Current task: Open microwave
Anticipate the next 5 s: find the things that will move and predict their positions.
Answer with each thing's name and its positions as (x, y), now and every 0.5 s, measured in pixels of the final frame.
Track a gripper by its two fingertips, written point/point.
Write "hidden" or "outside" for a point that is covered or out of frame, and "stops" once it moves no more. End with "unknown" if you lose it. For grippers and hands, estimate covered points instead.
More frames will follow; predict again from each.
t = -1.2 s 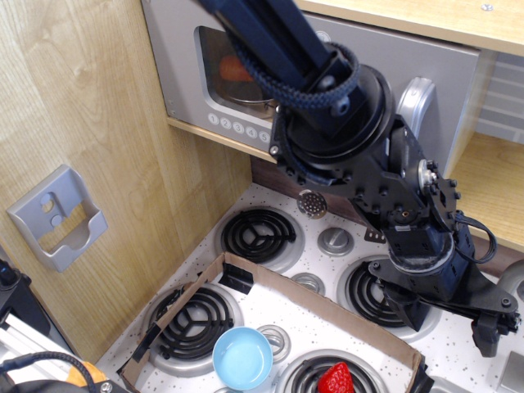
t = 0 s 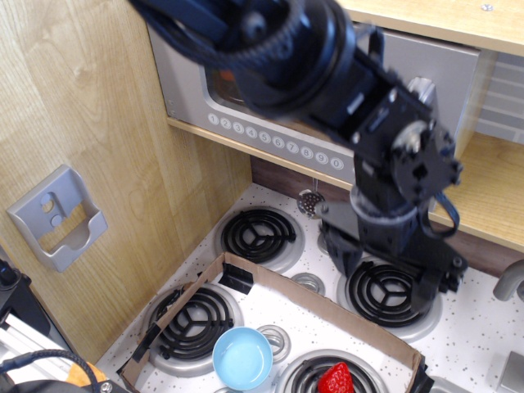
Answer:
grey microwave door: (300, 94) (300, 94) (300, 94) (300, 94) (300, 94) (298, 97) (290, 106) stops
black robot gripper: (346, 274)/(419, 311) (340, 226)/(412, 260) (333, 179)/(404, 209) (361, 155)/(430, 185) (379, 142)/(435, 166) (375, 149)/(409, 162) (356, 205)/(410, 219) (374, 290)/(464, 310) (435, 305)/(522, 334) (446, 242)/(522, 277) (457, 204)/(517, 245)

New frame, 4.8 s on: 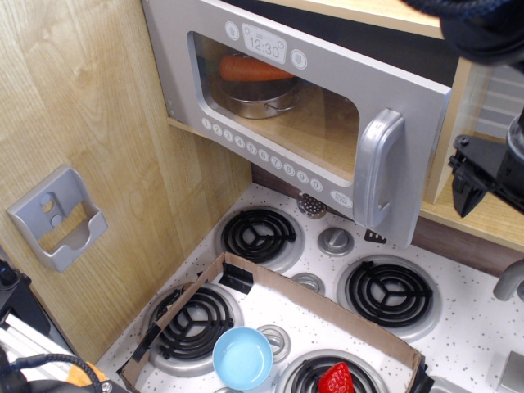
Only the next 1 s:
grey microwave door: (288, 110) (288, 110) (272, 122)
black robot gripper: (463, 216)/(522, 254) (448, 186)/(506, 231) (393, 196)/(449, 242)

